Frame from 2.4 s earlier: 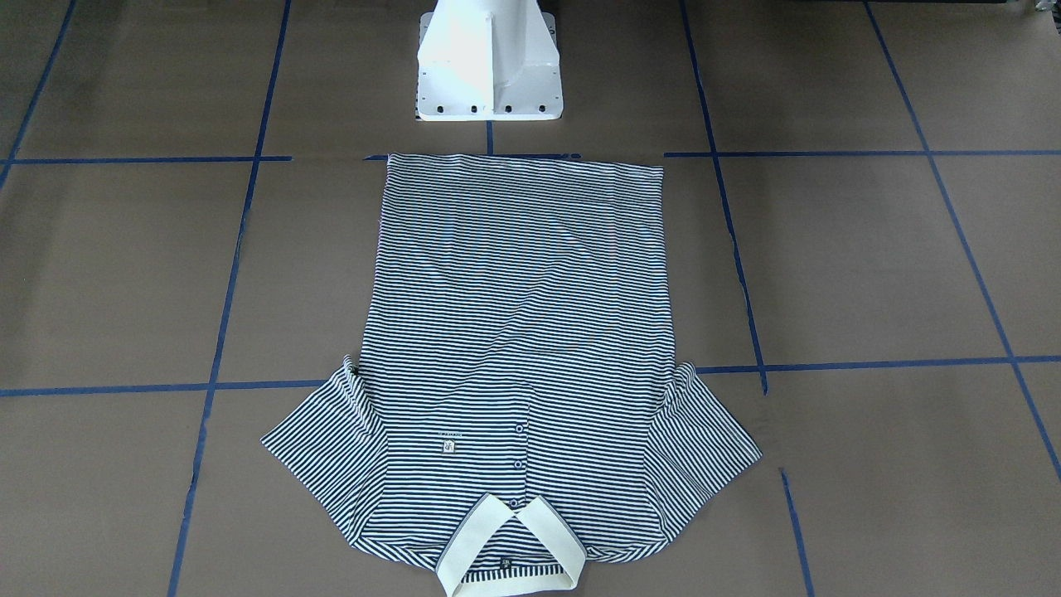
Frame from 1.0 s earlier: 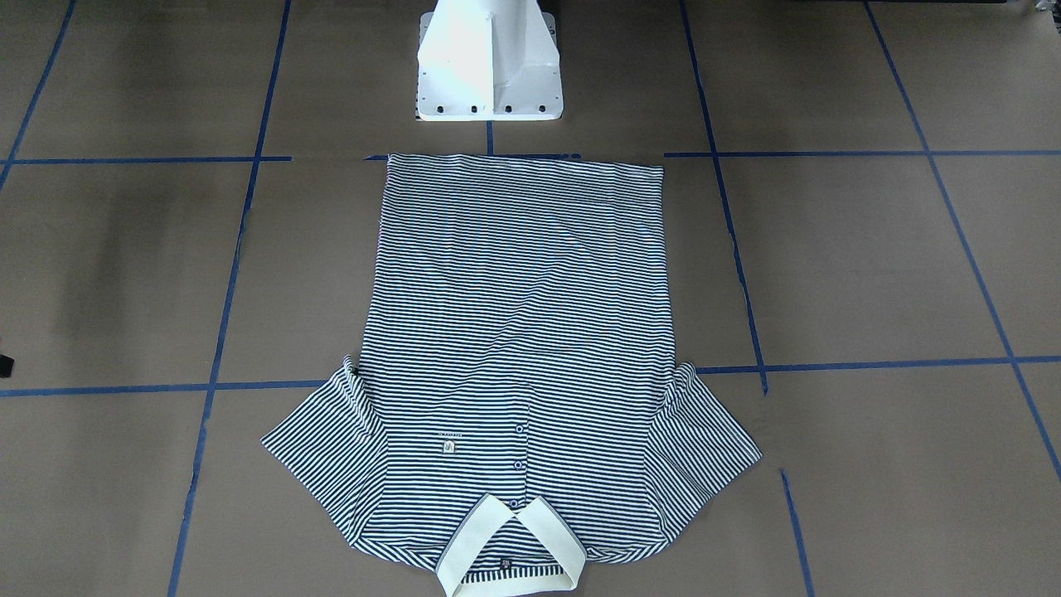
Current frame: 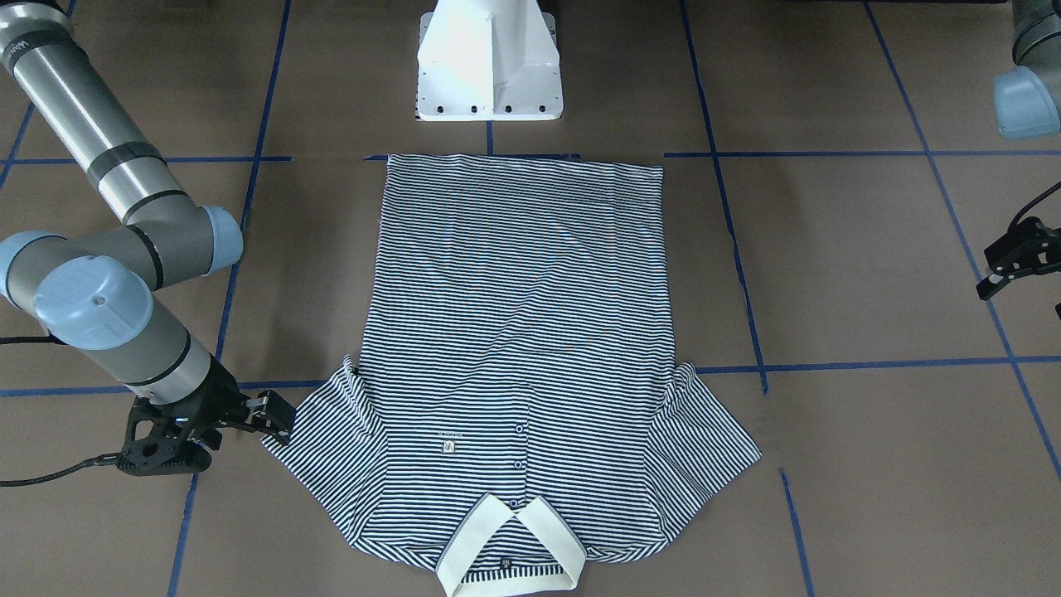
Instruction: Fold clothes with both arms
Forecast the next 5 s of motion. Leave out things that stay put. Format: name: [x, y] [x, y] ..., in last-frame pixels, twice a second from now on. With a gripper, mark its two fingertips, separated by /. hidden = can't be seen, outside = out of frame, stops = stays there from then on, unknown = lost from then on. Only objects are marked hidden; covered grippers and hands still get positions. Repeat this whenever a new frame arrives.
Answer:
robot's left gripper: [1056, 316]/[983, 295] [1055, 317]/[982, 297] [1056, 318]/[983, 298] [1056, 320]/[984, 301] [1056, 320]/[984, 301] [1057, 323]/[984, 304] [1057, 322]/[985, 304] [1056, 321]/[984, 304] [1046, 335]/[973, 319] [929, 379]/[859, 373] [840, 440]/[779, 443]
robot's right gripper: [285, 440]/[222, 445] [311, 441]/[249, 446] [305, 442]/[248, 446] [298, 447]/[270, 449] [304, 451]/[303, 451] [379, 434]/[379, 434] [453, 437]/[453, 437] [446, 458]/[444, 458] [463, 453]/[422, 456] [464, 407]/[397, 410] [421, 355]/[354, 358]

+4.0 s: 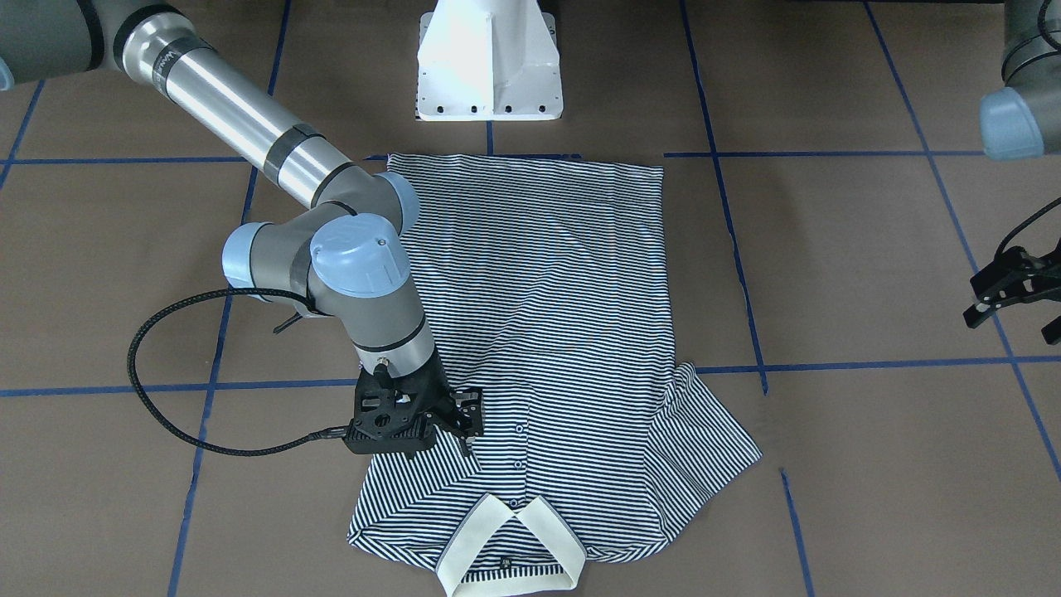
robot's left gripper: [1045, 336]/[972, 320] [927, 380]/[857, 374] [839, 440]/[777, 443] [798, 448]/[738, 455] [783, 449]/[724, 456] [772, 444]/[715, 450] [758, 448]/[720, 452] [731, 455]/[725, 456] [674, 458]/[673, 459] [589, 462]/[588, 463] [573, 456]/[553, 462]
robot's right gripper: [464, 453]/[421, 455] [463, 406]/[397, 409] [421, 354]/[354, 358] [418, 349]/[351, 353] [417, 349]/[351, 353] [417, 349]/[350, 353] [417, 349]/[350, 353] [413, 350]/[346, 354] [409, 351]/[342, 354] [402, 341]/[336, 346] [400, 342]/[334, 346]

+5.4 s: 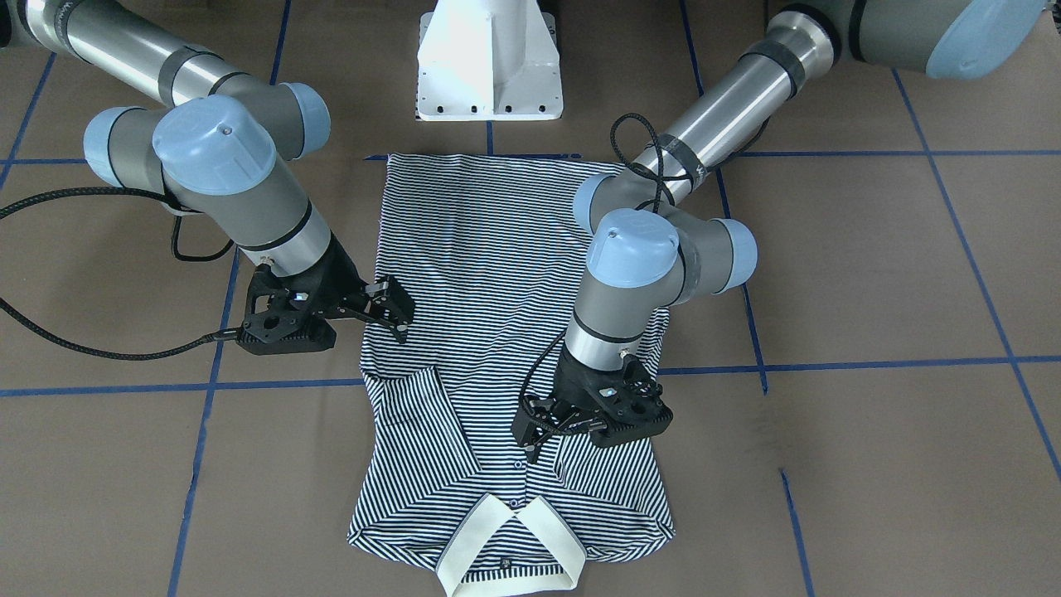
robot's left gripper: [592, 442]/[532, 456] [647, 363]/[588, 363] [694, 311]/[635, 304] [696, 309]/[638, 303] [695, 310]/[637, 304] [695, 311]/[637, 305] [694, 311]/[636, 305] [695, 311]/[637, 305] [696, 312]/[638, 306] [700, 309]/[642, 304] [731, 241]/[682, 244]
robot's right gripper: [403, 338]/[338, 342] [408, 284]/[350, 281] [418, 201]/[370, 195] [414, 169]/[369, 163] [416, 162]/[374, 157] [412, 164]/[379, 160] [410, 164]/[378, 160] [411, 164]/[380, 160] [397, 163]/[395, 163] [397, 161]/[396, 161] [401, 150]/[401, 150]

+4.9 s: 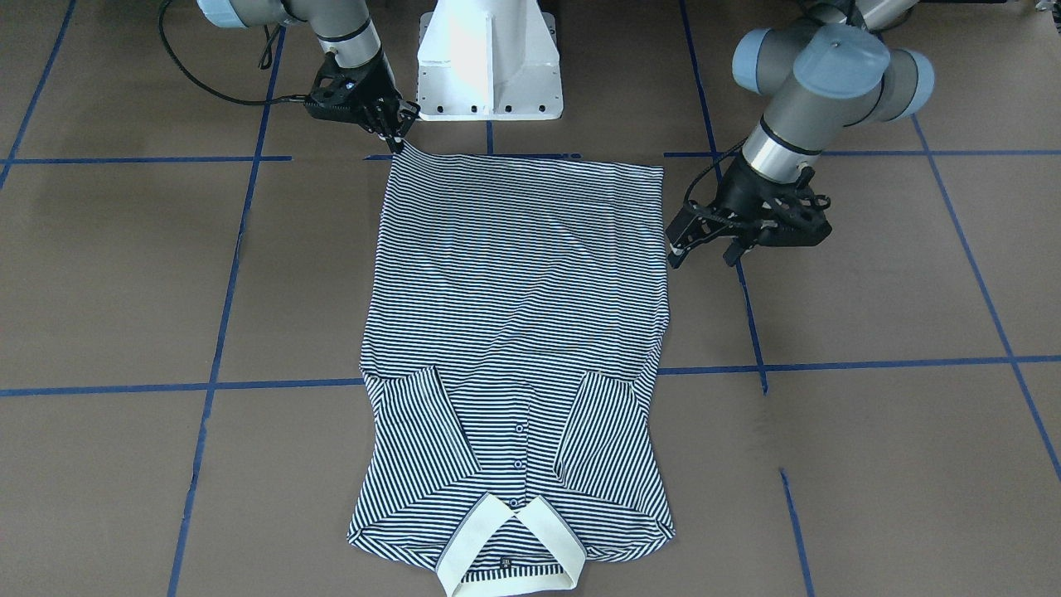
striped polo shirt: [516, 370] [516, 370] [516, 370] [516, 370] [516, 370] [516, 370] [516, 369] [516, 367] [516, 365] [515, 342] [513, 295]
robot's left gripper: [724, 265]/[672, 265] [720, 204]/[677, 215] [687, 182]/[647, 199] [676, 177]/[635, 194] [672, 168]/[633, 185] [672, 166]/[634, 183] [666, 171]/[638, 183] [652, 177]/[647, 179] [644, 166]/[643, 166] [635, 135]/[634, 136] [608, 86]/[607, 86]
robot's right gripper: [401, 151]/[400, 151] [404, 149]/[403, 149] [405, 147]/[404, 147] [406, 147]/[405, 147] [407, 146]/[406, 146] [406, 147]/[405, 147] [405, 149]/[404, 149] [405, 149]/[404, 149] [404, 149]/[403, 149] [392, 142]/[391, 142] [376, 103]/[375, 103]

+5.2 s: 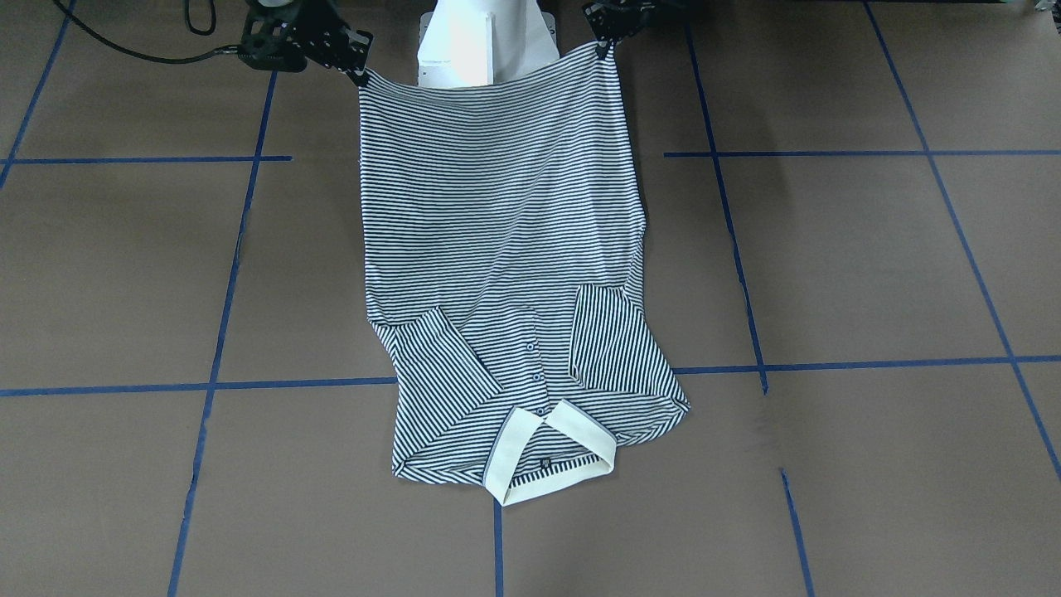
striped polo shirt: [512, 280] [515, 266] [519, 280] [525, 314] [528, 331] stops
robot's left gripper: [602, 61]/[601, 61] [603, 35]/[601, 35] [623, 87]/[622, 87] [654, 199]/[653, 199] [676, 288]/[675, 289] [697, 339]/[696, 339] [698, 347]/[697, 347] [693, 347]/[692, 347] [715, 344]/[684, 355] [729, 333]/[679, 347] [723, 326]/[672, 339]
robot's right gripper: [367, 85]/[366, 85] [365, 84]/[364, 84] [387, 170]/[386, 170] [367, 292]/[366, 292] [391, 389]/[390, 389] [379, 424]/[378, 424] [381, 438]/[380, 438] [386, 438]/[385, 438] [399, 435]/[361, 433] [404, 354]/[346, 358] [405, 291]/[354, 296]

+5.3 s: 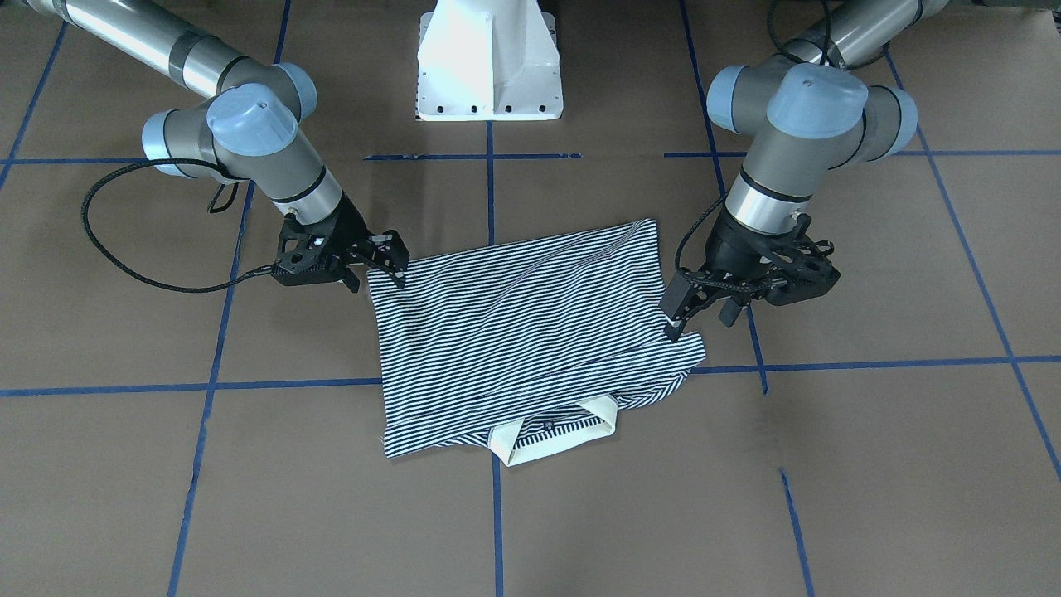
striped polo shirt: [529, 337] [528, 337] [524, 336] [496, 314] [435, 266] [419, 253] [403, 241] stops
robot's left gripper: [722, 325]/[671, 337] [721, 323]/[670, 334] [720, 321]/[668, 332] [719, 320]/[668, 331] [717, 320]/[665, 330] [701, 299]/[650, 309] [602, 197]/[559, 213] [564, 145]/[529, 166] [561, 144]/[528, 166] [557, 152]/[524, 172] [555, 159]/[525, 178]
robot's right gripper: [403, 285]/[360, 289] [397, 284]/[366, 286] [379, 281]/[378, 281] [355, 244]/[354, 244] [307, 165]/[307, 165] [294, 123]/[280, 125] [333, 137]/[286, 147] [334, 170]/[282, 181] stops

